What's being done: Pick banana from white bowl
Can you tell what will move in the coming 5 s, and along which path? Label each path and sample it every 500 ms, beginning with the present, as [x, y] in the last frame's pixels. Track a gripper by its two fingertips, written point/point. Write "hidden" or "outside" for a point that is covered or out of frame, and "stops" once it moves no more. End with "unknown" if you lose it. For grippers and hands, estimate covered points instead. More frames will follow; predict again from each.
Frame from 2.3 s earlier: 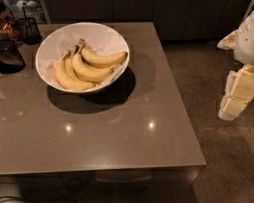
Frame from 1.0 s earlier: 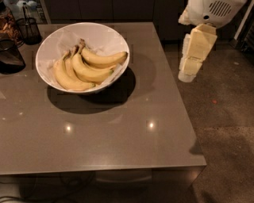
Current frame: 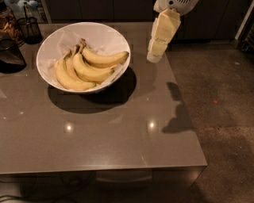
robot gripper: [153, 60]/[155, 31] [138, 56]/[139, 28] [125, 53]/[127, 27] [104, 53]/[109, 28] [88, 54]/[96, 31] [88, 59]/[100, 38] [89, 62]/[102, 43] [91, 64]/[103, 46] [92, 64]/[103, 48] [93, 65]/[103, 50] [95, 67]/[105, 52]

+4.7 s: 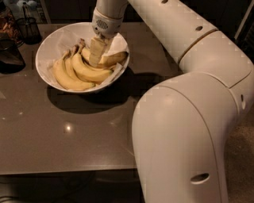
yellow banana: [103, 59] [103, 59] [103, 59] [102, 59] [102, 56] [99, 50] [99, 47] [101, 45] [103, 43] [106, 44] [114, 53]
robot gripper: [93, 65]/[102, 50] [96, 68]/[106, 53] [100, 70]/[106, 57] [100, 70]/[105, 59] [100, 67]/[104, 56] [99, 62]/[103, 51] [98, 59]/[103, 48] [101, 58]/[105, 46] [104, 56]/[108, 44] [108, 58]/[112, 46] [114, 68]/[118, 54]

